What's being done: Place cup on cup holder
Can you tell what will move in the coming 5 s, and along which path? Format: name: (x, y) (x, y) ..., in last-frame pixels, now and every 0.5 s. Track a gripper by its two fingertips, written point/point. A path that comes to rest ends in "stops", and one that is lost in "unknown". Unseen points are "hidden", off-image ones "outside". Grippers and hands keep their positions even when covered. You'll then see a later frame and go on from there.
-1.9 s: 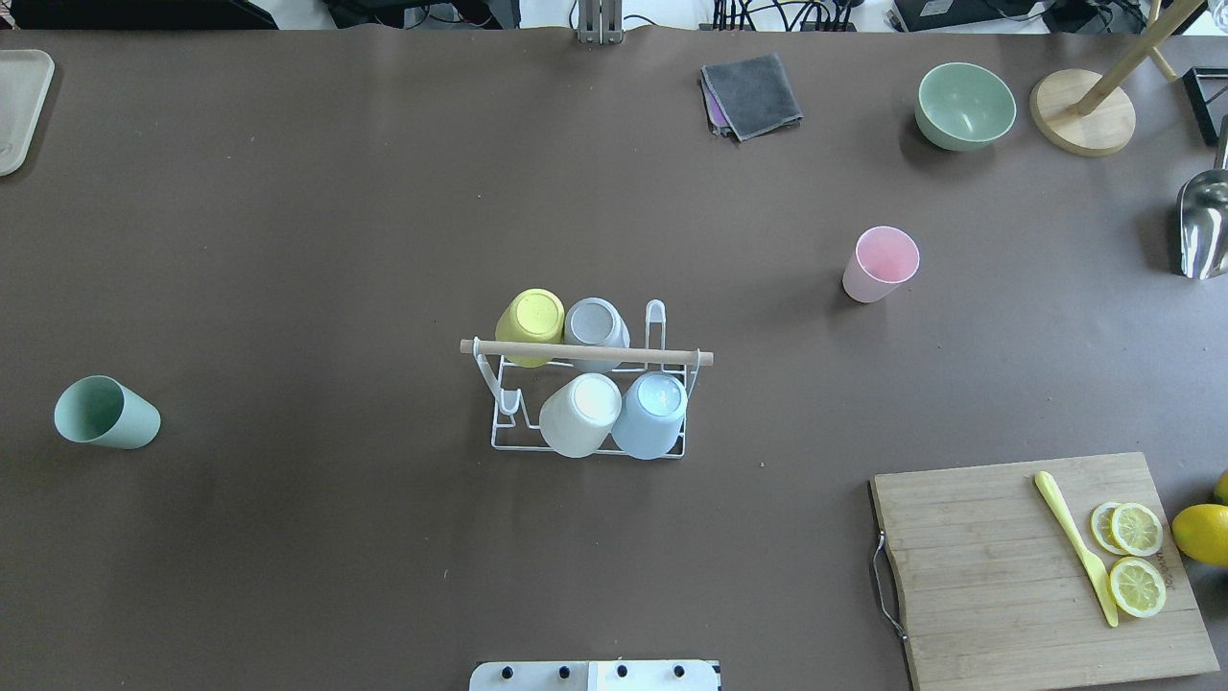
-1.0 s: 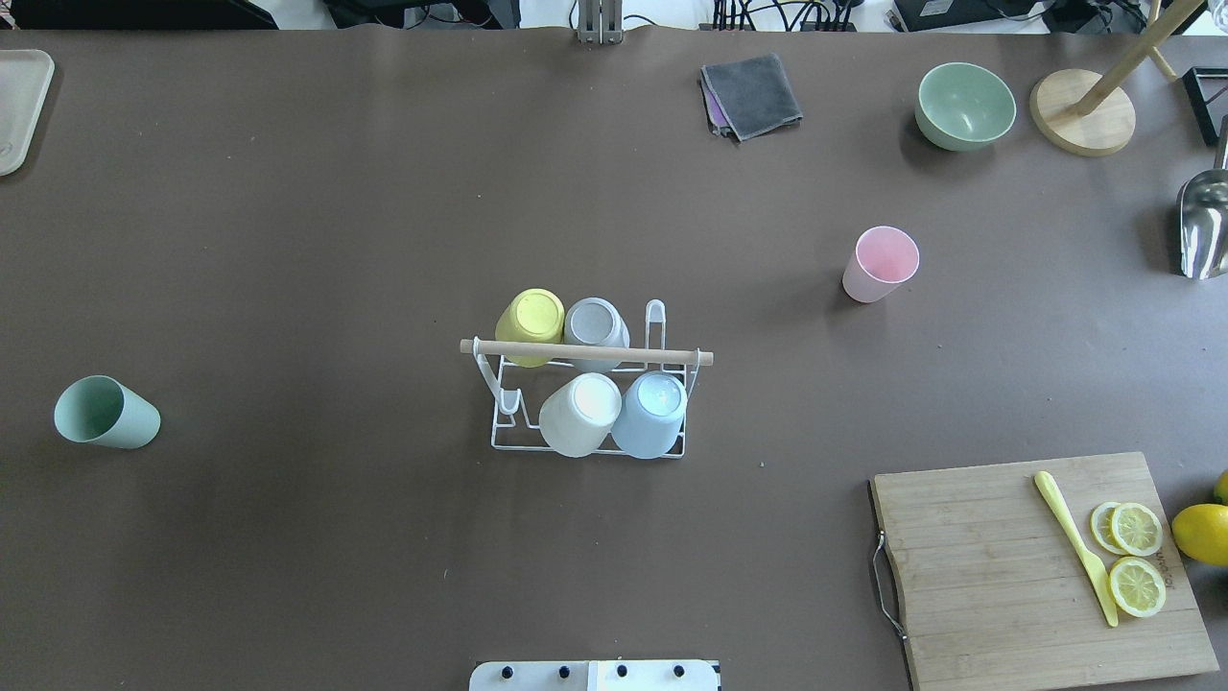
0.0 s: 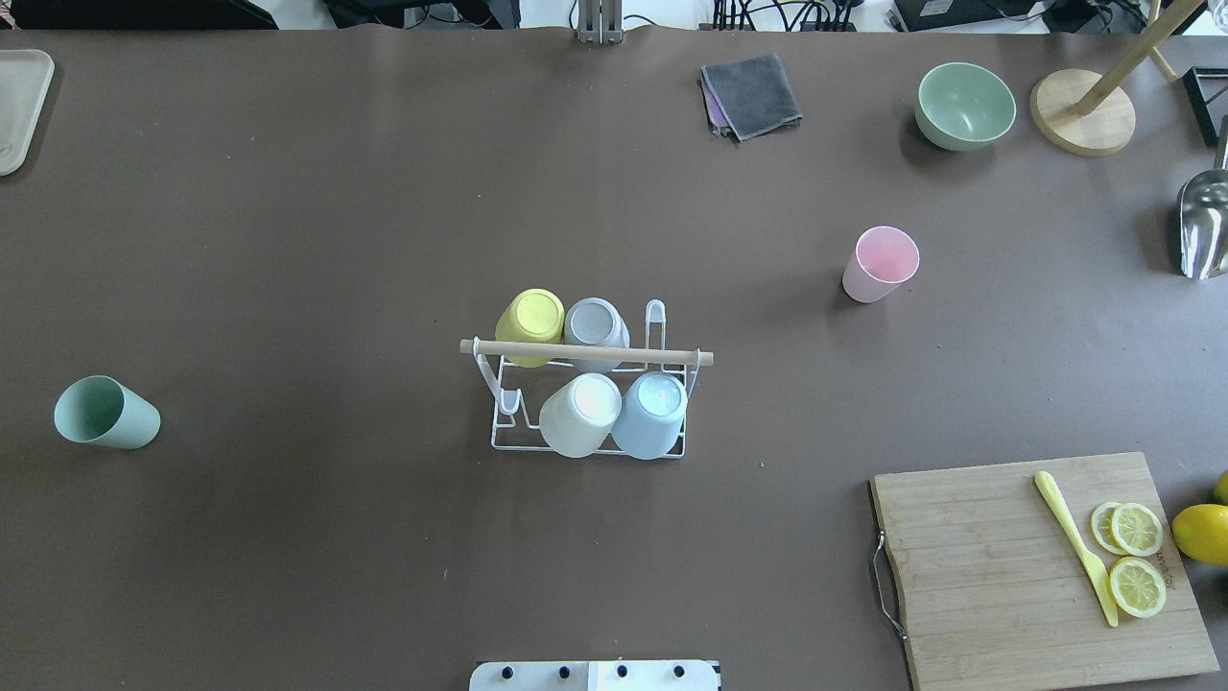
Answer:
robot's left gripper: outside outside outside outside outside/(63, 245) (1, 225)/(71, 264) outside/(56, 276) (9, 240)/(77, 279) (62, 268)/(126, 308) (95, 296)/(154, 337) (115, 329)/(169, 371)
robot's right gripper: outside outside outside outside outside (1149, 184)/outside (986, 202)/(1062, 198) (867, 197)/(936, 193) (852, 160)/(920, 155) (881, 179)/(947, 164) (854, 202)/(916, 189)

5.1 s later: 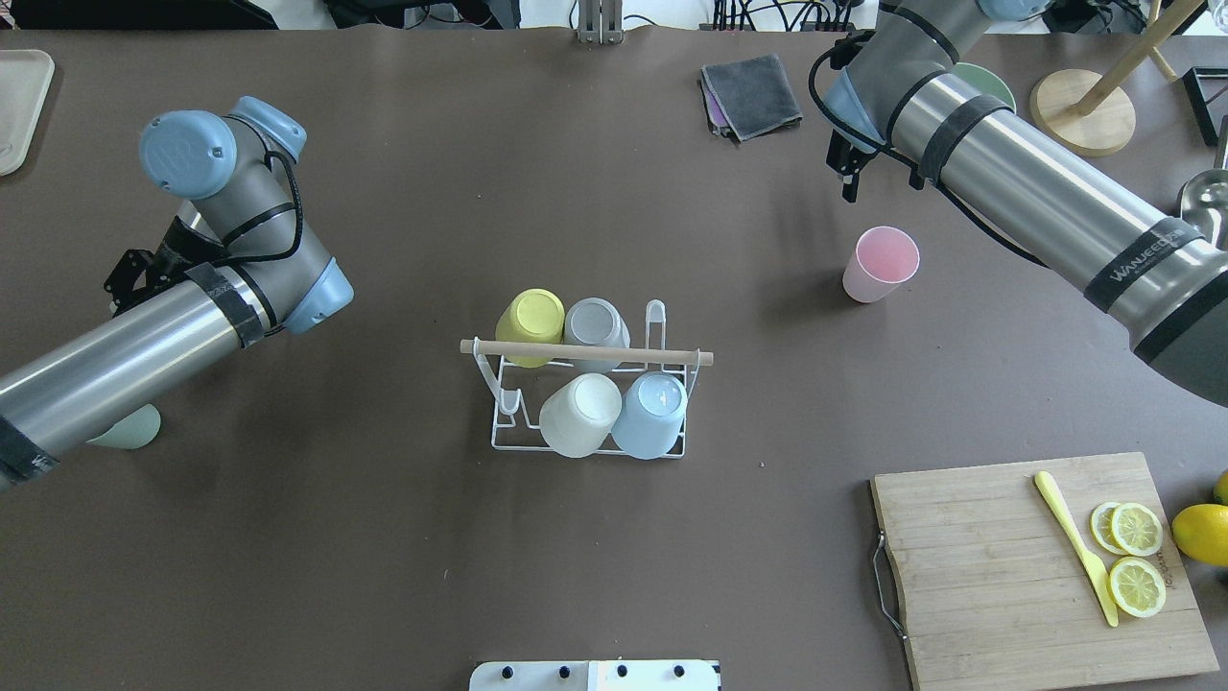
pink cup: (881, 263) (881, 263) (881, 263) (881, 263) (881, 263) (881, 263) (881, 263) (879, 263) (874, 257) (863, 197) (839, 92)
robot's left gripper: (115, 332)/(169, 375) (108, 353)/(160, 396) (98, 371)/(150, 416) (86, 387)/(137, 433) (87, 391)/(136, 438) (69, 401)/(116, 450) (59, 406)/(103, 455) (59, 408)/(99, 454) (57, 411)/(92, 453) (43, 398)/(70, 434) (13, 290)/(45, 328)
robot's right gripper: (851, 204)/(913, 192) (837, 233)/(898, 223) (835, 244)/(897, 236) (827, 251)/(888, 243) (832, 264)/(894, 257) (835, 278)/(898, 270) (837, 283)/(901, 275) (838, 288)/(900, 279) (841, 287)/(888, 280) (829, 230)/(880, 224) (797, 119)/(849, 109)

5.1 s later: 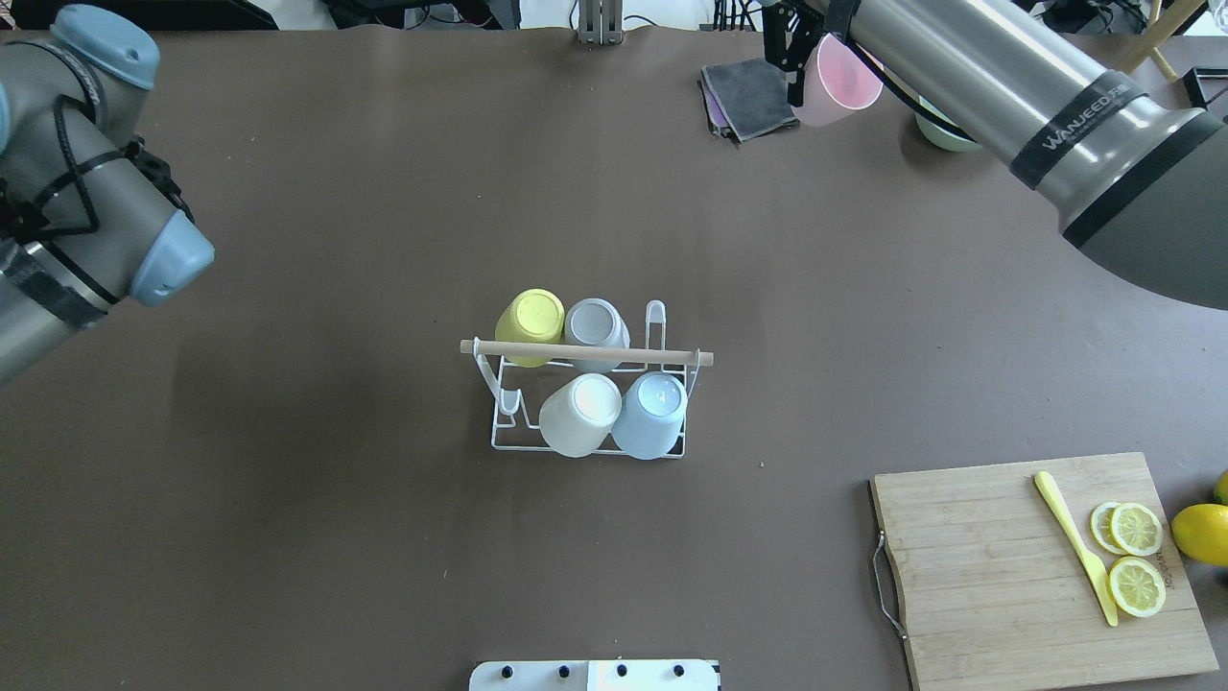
mint green cup: hidden (84, 125) (108, 43) (161, 10) (170, 29) (197, 57) (262, 122) (340, 201) (393, 256) (441, 305) (480, 347)
pink cup: (837, 81) (810, 38) hidden (698, 0) (681, 34) (693, 58) (689, 100) (673, 160) (660, 221) (653, 255) (649, 268)
robot's left gripper: (11, 274)/(44, 312) (32, 137)/(73, 179) (71, 33)/(114, 86) outside/(177, 54) outside/(203, 51) (178, 16)/(234, 70) (275, 118)/(319, 166) (355, 197)/(395, 241) (400, 249)/(442, 288) (444, 290)/(488, 325) (482, 335)/(527, 372)
robot's right gripper: (794, 110)/(846, 100) (756, 69)/(802, 50) (721, 39)/(762, 5) (642, 11)/outside (637, 58)/(669, 18) (666, 74)/(698, 37) (657, 101)/(688, 68) (631, 174)/(655, 137) (620, 243)/(637, 203) (623, 266)/(636, 224) (619, 286)/(630, 243)

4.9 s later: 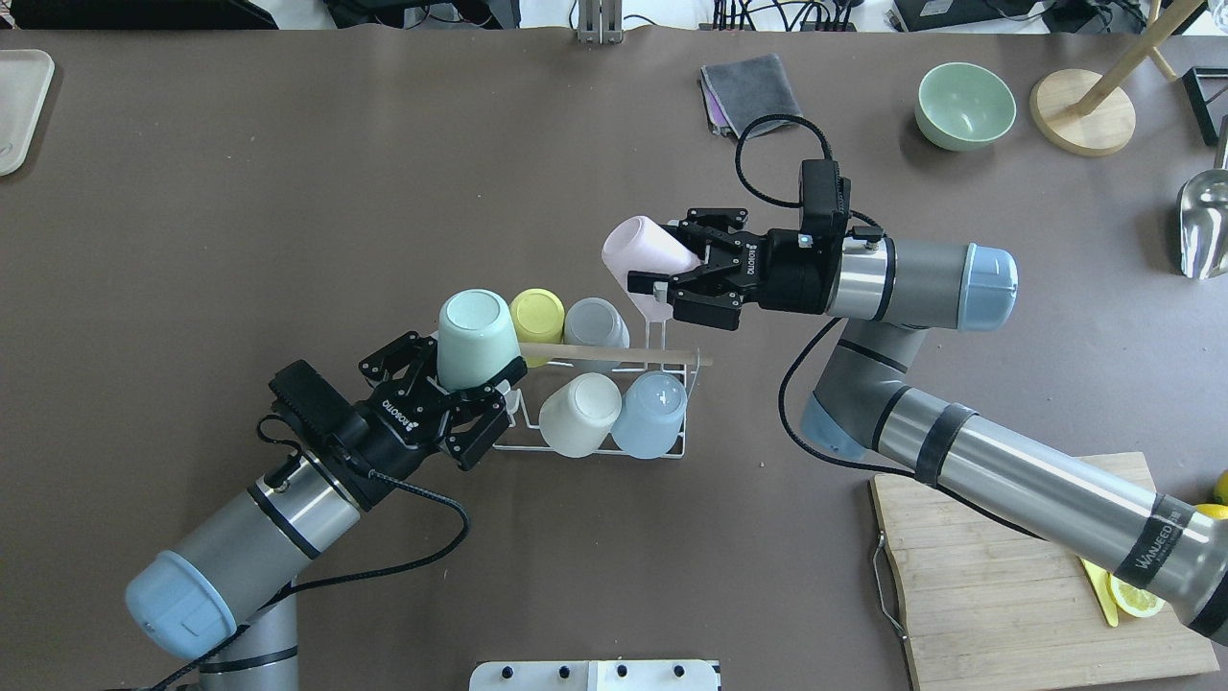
mint green cup: (478, 342) (488, 370) (482, 369) (488, 378) (503, 400) (512, 417) stops
pink cup: (650, 265) (641, 280) (636, 279) (642, 285) (652, 288) (659, 300) (662, 328) stops
robot's left gripper: (479, 330)/(524, 367) (484, 350)/(531, 391) (477, 349)/(525, 388) (480, 352)/(527, 390) (477, 351)/(531, 395) (470, 346)/(532, 395) (430, 298)/(496, 345) (306, 212)/(379, 254) (213, 204)/(285, 249) (133, 207)/(205, 254) (73, 176)/(158, 221)
robot's right gripper: (620, 282)/(631, 239) (612, 293)/(623, 251) (606, 292)/(618, 251) (614, 298)/(625, 256) (627, 303)/(636, 260) (642, 296)/(654, 241) (671, 234)/(684, 179) (763, 62)/(798, 25) outside (932, 88)/(1006, 86) (1097, 235)/(1185, 225)

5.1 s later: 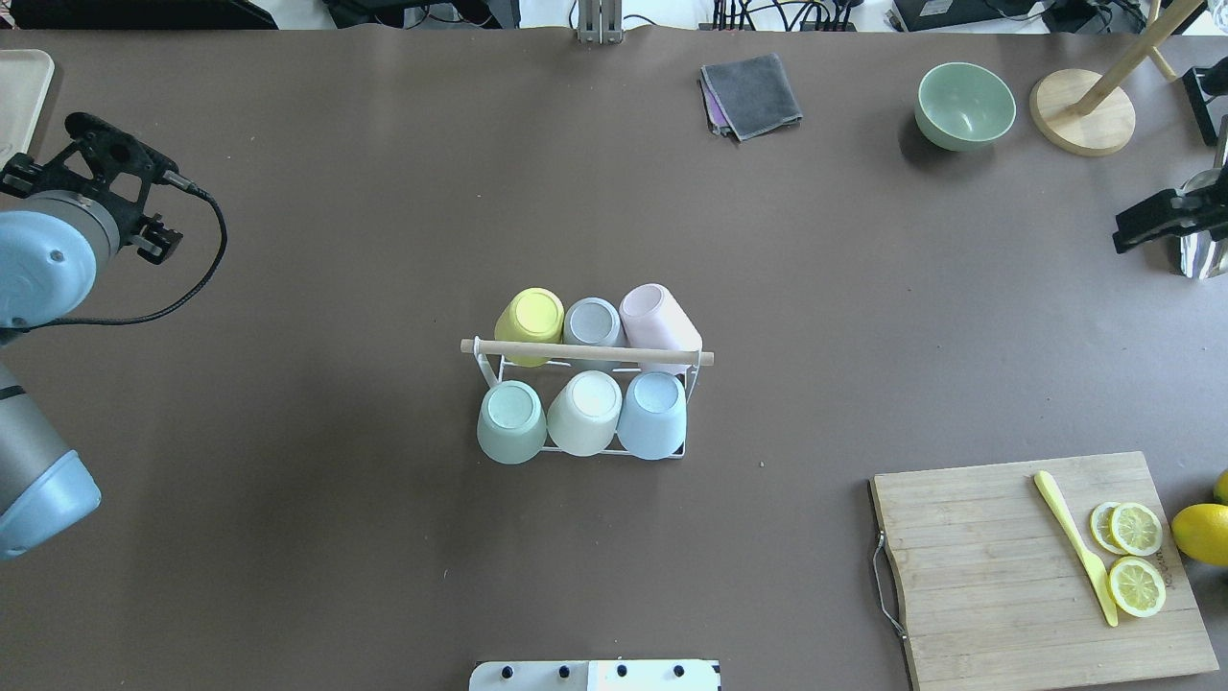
robot's left gripper: (66, 173)/(152, 218) outside/(90, 189) outside/(15, 172) outside outside outside outside outside outside outside outside
robot's right gripper: (1120, 243)/(1210, 231) outside outside outside outside outside stops

